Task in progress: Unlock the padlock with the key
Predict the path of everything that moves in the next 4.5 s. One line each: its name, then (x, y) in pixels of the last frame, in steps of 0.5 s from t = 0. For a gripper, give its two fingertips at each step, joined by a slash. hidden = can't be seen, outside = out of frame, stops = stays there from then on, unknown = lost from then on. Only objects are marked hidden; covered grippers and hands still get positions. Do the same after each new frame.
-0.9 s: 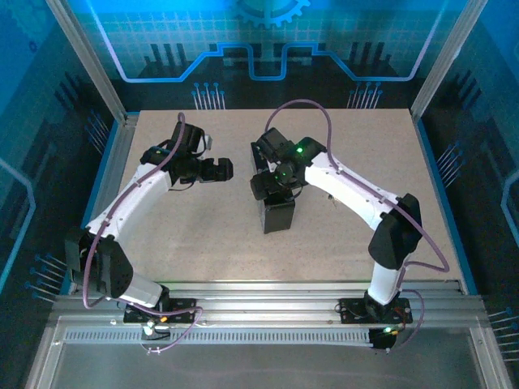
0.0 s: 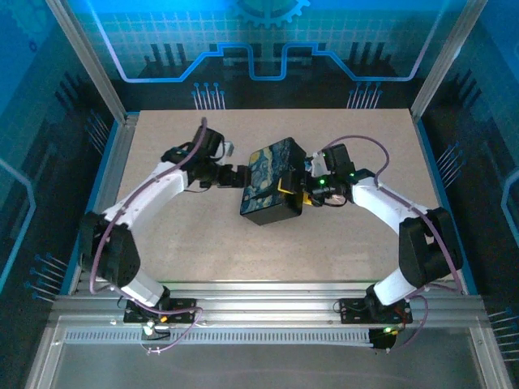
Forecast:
robot's left gripper: (218, 177)/(245, 179) (225, 180)/(251, 179) (228, 178)/(254, 176) (231, 179)/(256, 175) (212, 175)/(238, 171) (187, 176)/(215, 175) (165, 171)/(194, 170) (166, 184)/(194, 183) stops
robot's right gripper: (280, 185)/(296, 196) (280, 184)/(296, 196) (284, 185)/(301, 196) (288, 185)/(304, 198) (275, 182)/(290, 194) (328, 183)/(352, 187) (354, 190)/(383, 196) (337, 188)/(364, 186) (335, 181)/(362, 179) (335, 181)/(362, 179)

